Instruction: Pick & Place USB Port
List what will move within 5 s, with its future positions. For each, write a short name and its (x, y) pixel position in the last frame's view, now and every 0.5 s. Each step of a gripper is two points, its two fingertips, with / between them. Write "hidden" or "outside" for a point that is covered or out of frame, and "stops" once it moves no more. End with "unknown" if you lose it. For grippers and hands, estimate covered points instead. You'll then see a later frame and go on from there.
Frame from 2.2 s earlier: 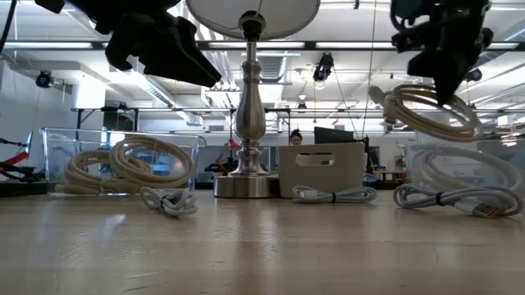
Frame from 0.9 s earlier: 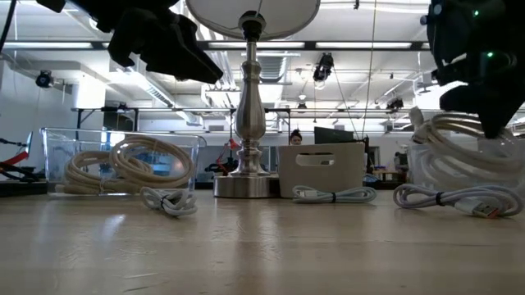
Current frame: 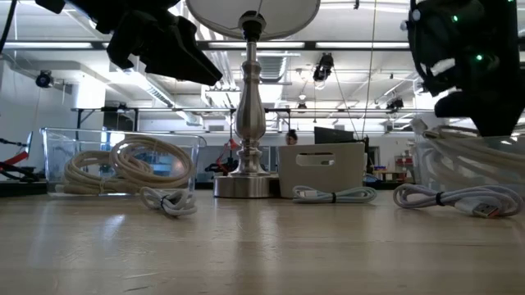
large coiled cream cable: (479, 151) (471, 151) stops
USB cable with orange plug: (458, 201) (458, 201) (458, 201) (458, 201) (455, 200) (448, 199) (447, 199) (410, 161) (358, 107) (332, 106) (326, 128)
robot's right gripper: (494, 146)/(503, 139) (459, 116)/(468, 112) (415, 73)/(422, 83) (450, 137)/(457, 145) (446, 173)/(455, 172) (458, 203)/(467, 199) (451, 207)/(457, 204) (429, 169)/(429, 169) (366, 97)/(367, 97) (341, 111)/(341, 111) (328, 126)/(328, 126)

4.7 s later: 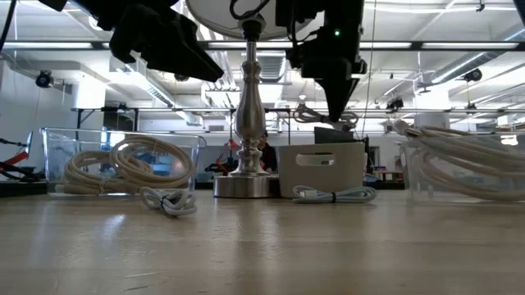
USB cable with orange plug: (326, 117) (326, 135) hidden hidden hidden hidden hidden hidden hidden hidden hidden
pale blue bundled USB cable: (334, 195) (334, 195) (334, 195) (334, 195) (334, 195) (334, 195) (334, 195) (334, 194) (338, 194) (341, 163) (335, 124)
robot's left gripper: (218, 74)/(214, 77) (217, 74)/(214, 76) (217, 75)/(215, 76) (209, 85)/(203, 84) (183, 112)/(167, 109) (175, 127)/(160, 125) (168, 134)/(151, 133) stops
robot's right gripper: (335, 119)/(335, 119) (336, 137)/(336, 136) (332, 151)/(333, 149) (322, 124)/(323, 123) (324, 127)/(322, 129) (326, 165)/(325, 165) (322, 181)/(320, 177) (323, 195)/(321, 192) (329, 201)/(327, 198) (327, 172)/(327, 172) (323, 118)/(323, 118)

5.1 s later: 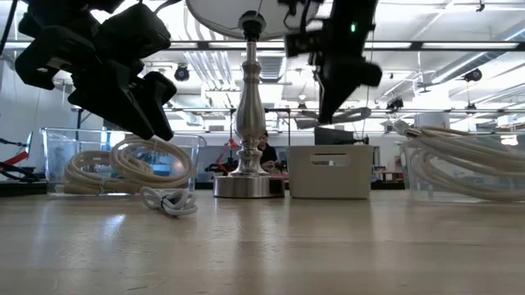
pale blue bundled USB cable: (333, 118) (330, 148) hidden hidden hidden hidden hidden hidden hidden hidden hidden
white bundled USB cable: (168, 202) (168, 202) (168, 202) (168, 202) (168, 202) (189, 198) (229, 157) (264, 111) (269, 101) (272, 102) (284, 190)
robot's left gripper: (169, 134)/(152, 133) (168, 134)/(152, 133) (169, 133)/(153, 131) (169, 133)/(153, 131) (164, 174)/(144, 178) (163, 203)/(153, 208) (200, 165)/(198, 167) (237, 119)/(237, 119) (242, 108)/(242, 109) (245, 104)/(245, 105) (245, 102)/(245, 105)
robot's right gripper: (323, 119)/(323, 119) (317, 150)/(317, 150) (319, 156)/(319, 153) (310, 147)/(310, 143) (305, 125)/(305, 123) (300, 116)/(300, 116) (274, 92)/(272, 98) (274, 93)/(272, 99) (274, 95)/(273, 99) (277, 99)/(277, 99) (291, 113)/(291, 113)

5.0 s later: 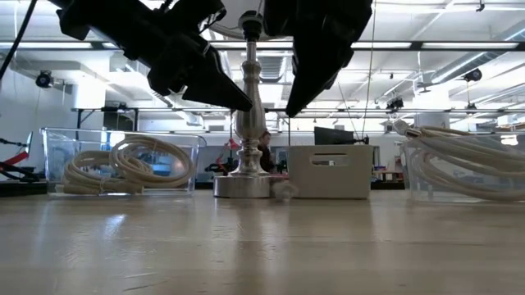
white bundled USB cable: (284, 190) (248, 195) (248, 195) (255, 193) (275, 191) (277, 177) (279, 163) (292, 144) (296, 140) (303, 145) (317, 107)
robot's left gripper: (245, 102)/(245, 105) (239, 117)/(239, 119) (239, 174)/(243, 179) (231, 198)/(236, 207) (237, 201)/(238, 202) (248, 155)/(248, 155) (239, 164)/(239, 164) (254, 146)/(254, 146) stops
robot's right gripper: (291, 113)/(291, 113) (297, 126)/(297, 127) (298, 131)/(296, 133) (298, 132)/(296, 133) (296, 136)/(292, 137) (306, 151)/(300, 150) (305, 151)/(300, 150) (305, 151)/(300, 150) (303, 151)/(303, 151) (305, 152)/(305, 152) (327, 116)/(327, 116)

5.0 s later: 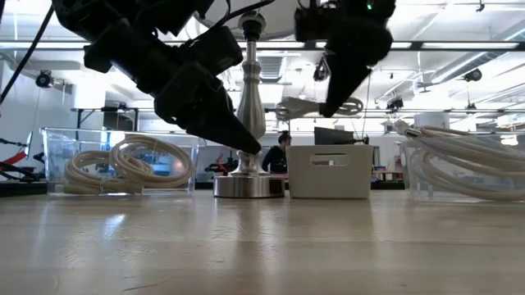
large coiled cream cable: (468, 151) (468, 151) (468, 151) (468, 151) (468, 151) (468, 151) (468, 151) (472, 151) (490, 154) (495, 164) (495, 166)
white bundled USB cable: (317, 107) (327, 131) (330, 152) hidden hidden hidden hidden hidden hidden hidden hidden
beige plastic basket: (331, 172) (331, 172) (331, 172) (332, 172) (333, 172) (334, 172) (334, 172) (343, 172) (380, 172) stops
silver table lamp: (251, 98) (251, 98) (253, 98) (253, 98) (253, 98) (253, 98) (253, 98) (265, 98) (304, 98) (317, 99) (322, 99)
clear plastic bin: (471, 169) (471, 169) (471, 169) (471, 169) (471, 169) (471, 169) (471, 169) (474, 169) (487, 169) stops
large coiled white cable: (471, 175) (471, 175) (471, 175) (471, 175) (471, 175) (471, 175) (471, 175) (474, 176) (488, 178) (490, 183) (491, 184)
robot's left gripper: (253, 145)/(253, 147) (252, 147)/(252, 149) (250, 149)/(250, 151) (250, 149)/(250, 151) (250, 149)/(250, 151) (250, 140)/(251, 142) (228, 95)/(229, 94) (204, 92)/(205, 91) (185, 67)/(186, 64) (179, 63)/(182, 61) (164, 45)/(165, 43)
robot's right gripper: (327, 116)/(327, 116) (335, 134)/(335, 133) (332, 153)/(332, 153) (332, 172)/(333, 171) (342, 181)/(343, 178) (338, 163)/(340, 160) (334, 129)/(335, 128) (352, 113)/(353, 113) (362, 98)/(362, 100) (351, 121)/(351, 122) (358, 118)/(357, 120)

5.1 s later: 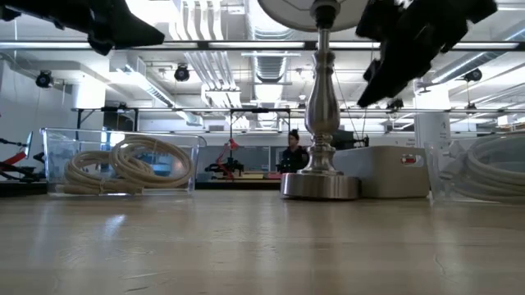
robot's left gripper: (160, 40)/(162, 37) (138, 38)/(138, 34) (124, 45)/(121, 41) (126, 61)/(122, 58) (126, 67)/(122, 64) stops
robot's right gripper: (361, 104)/(359, 106) (411, 28)/(405, 32) (434, 20)/(428, 24) (444, 34)/(438, 37) (450, 47)/(443, 49) (429, 63)/(425, 64) (427, 68)/(423, 70) stops

